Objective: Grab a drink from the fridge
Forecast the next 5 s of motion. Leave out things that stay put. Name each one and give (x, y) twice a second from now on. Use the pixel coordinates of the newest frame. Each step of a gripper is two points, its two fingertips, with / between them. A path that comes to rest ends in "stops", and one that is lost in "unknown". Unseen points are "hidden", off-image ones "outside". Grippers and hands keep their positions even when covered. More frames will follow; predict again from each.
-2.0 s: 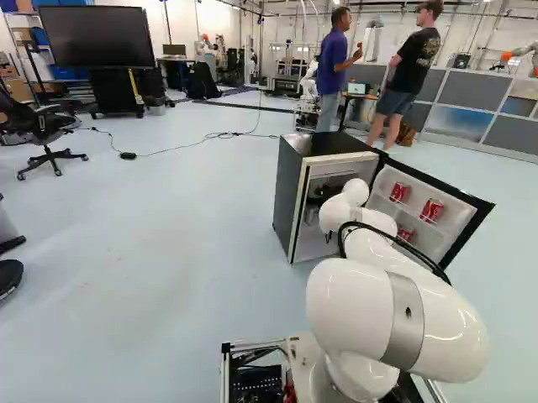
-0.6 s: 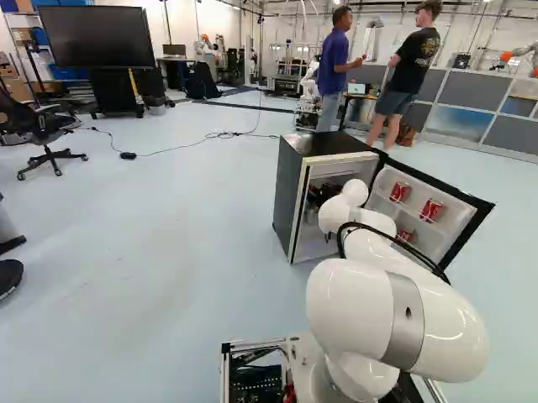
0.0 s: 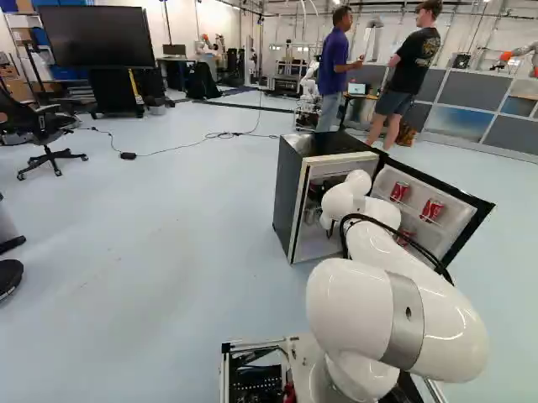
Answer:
red soda can: (313, 194) (313, 195) (313, 197) (313, 199) (314, 200) (318, 200) (322, 200) (326, 197) (330, 193) (333, 188) (335, 181)
robot's right gripper: (303, 185)/(309, 184) (305, 188)/(310, 188) (306, 192)/(312, 192) (309, 195)/(315, 196) (312, 195)/(318, 196) (315, 195)/(322, 197) (320, 195)/(327, 197) (327, 195)/(334, 197) (329, 189)/(337, 191) (330, 182)/(339, 184) (332, 175)/(341, 177)

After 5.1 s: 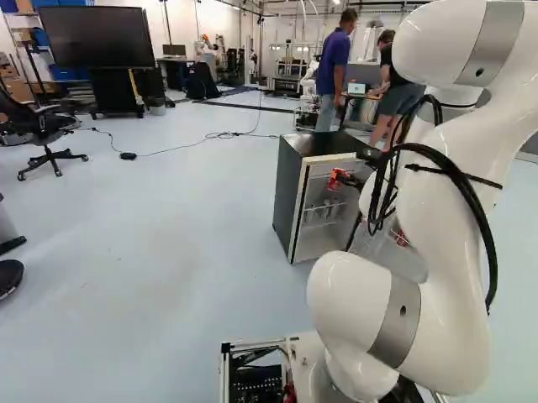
red soda can: (335, 180) (337, 172) (340, 164) (340, 154) (339, 147) (335, 145) (332, 142) (328, 140) (325, 139) stops
robot's right gripper: (333, 174)/(341, 175) (334, 166)/(343, 167) (336, 158)/(345, 159) (336, 148)/(345, 149) (335, 141)/(344, 142) (332, 139)/(340, 139) (329, 136)/(337, 136) (325, 133)/(333, 133) (321, 135)/(329, 134) stops

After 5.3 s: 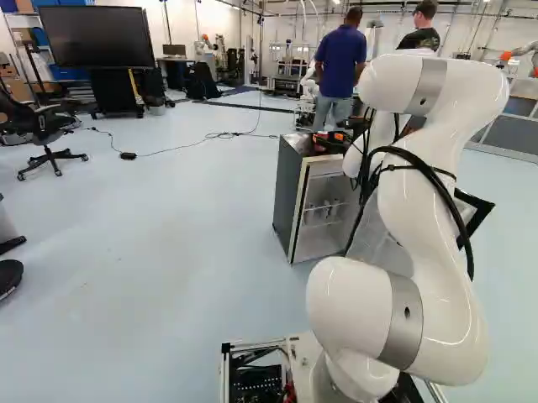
robot's right gripper: (314, 136)/(331, 135) (318, 134)/(341, 133) (336, 125)/(362, 127) (362, 115)/(392, 120) (380, 116)/(411, 123) (398, 128)/(432, 136) (414, 138)/(450, 148) (425, 147)/(463, 158) (435, 155)/(475, 167) (440, 160)/(481, 171) (439, 173)/(480, 183)

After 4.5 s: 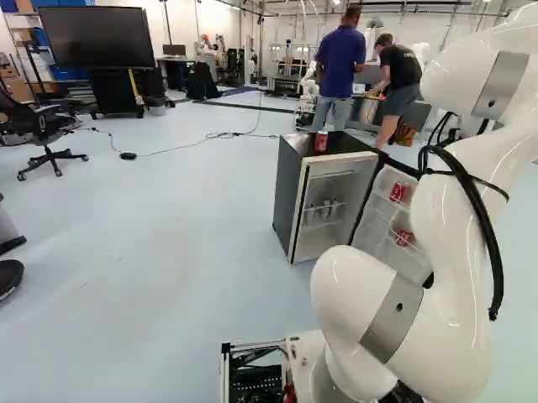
black mini fridge door: (412, 222) (412, 222) (412, 222) (412, 222) (408, 224) (405, 225) (401, 226) (393, 228) (385, 229) (377, 230) (367, 230)
robot's right gripper: (440, 160)/(481, 171) (439, 173)/(480, 183) (437, 175)/(477, 185) (438, 180)/(479, 189) (438, 183)/(480, 193) (437, 183)/(479, 193) (430, 184)/(472, 193) (422, 184)/(464, 193) (414, 185)/(456, 193) (405, 185)/(446, 193) (395, 185)/(435, 192)

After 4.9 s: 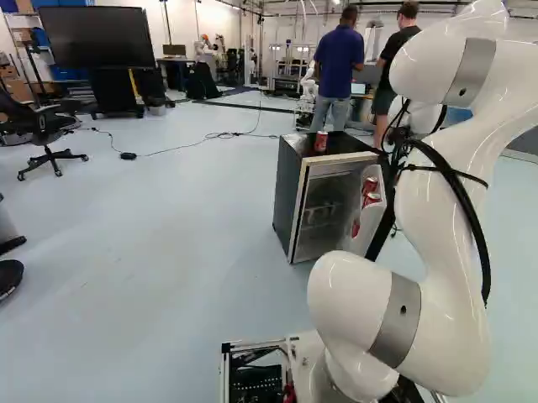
black mini fridge door: (369, 230) (359, 229) (351, 228) (344, 224) (340, 222) stops
robot's right gripper: (397, 185)/(437, 192) (386, 184)/(426, 190) (375, 182)/(413, 187) (365, 180)/(402, 183) (357, 178)/(393, 181) (359, 180)/(396, 183) (359, 180)/(395, 184) (353, 176)/(389, 180) (353, 175)/(387, 180) (352, 175)/(386, 180) (355, 184)/(389, 190)

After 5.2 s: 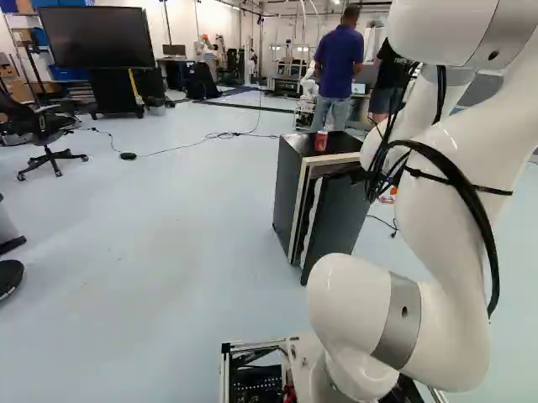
black mini fridge door: (339, 221) (339, 221) (338, 220) (337, 218) (336, 217) (335, 215) (334, 213) stops
robot's right gripper: (354, 185)/(388, 192) (344, 184)/(377, 190) (332, 189)/(364, 196) (326, 190)/(357, 195) (324, 187)/(354, 192) (322, 184)/(351, 189) (320, 181)/(349, 186) (318, 179)/(347, 183) (317, 177)/(345, 181) (318, 179)/(347, 183) (321, 181)/(351, 186)

